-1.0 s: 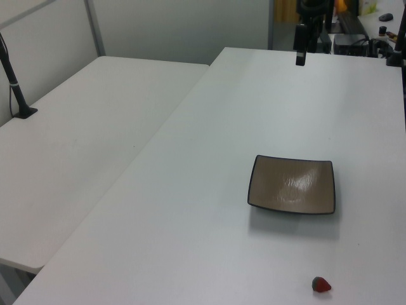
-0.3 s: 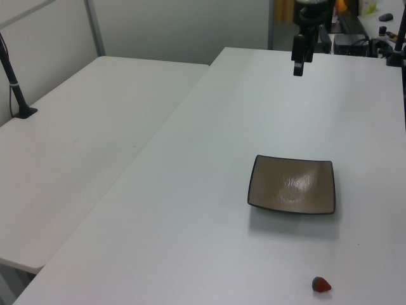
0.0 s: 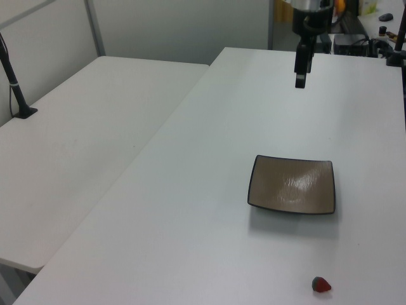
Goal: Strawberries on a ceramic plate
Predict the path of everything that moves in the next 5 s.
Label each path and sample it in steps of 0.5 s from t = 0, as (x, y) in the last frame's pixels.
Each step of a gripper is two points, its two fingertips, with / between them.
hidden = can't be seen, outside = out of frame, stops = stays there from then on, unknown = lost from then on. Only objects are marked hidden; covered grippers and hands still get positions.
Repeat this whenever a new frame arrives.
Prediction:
red strawberry: (321, 285) (321, 285) (321, 285) (321, 285) (321, 285) (321, 285) (321, 285) (319, 282) (314, 276) (309, 241) (308, 179)
gripper: (306, 73)/(300, 88) (320, 109)/(324, 127) (341, 155)/(351, 180) (341, 201)/(355, 229) (330, 226)/(344, 256) (326, 253)/(343, 286) (315, 265)/(330, 297) (317, 276)/(324, 293) (317, 279)/(322, 290) (310, 246)/(314, 257) (310, 177)/(311, 186)

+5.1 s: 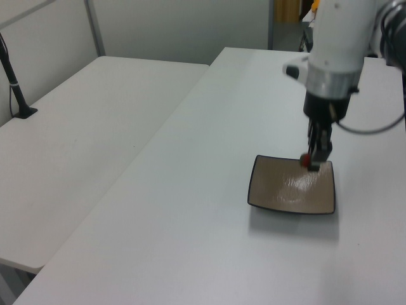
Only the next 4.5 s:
red strawberry: (308, 161) (295, 122) (289, 122) (286, 154) (282, 177) (285, 190) (288, 195) stops
gripper: (311, 160)/(312, 169) (299, 122)/(299, 129) (293, 121)/(293, 127) (290, 155)/(290, 161) (285, 179)/(286, 186) (285, 177)/(287, 191) (283, 142)/(285, 161) (307, 72)/(305, 88) (315, 49)/(307, 62) (300, 54)/(292, 67)

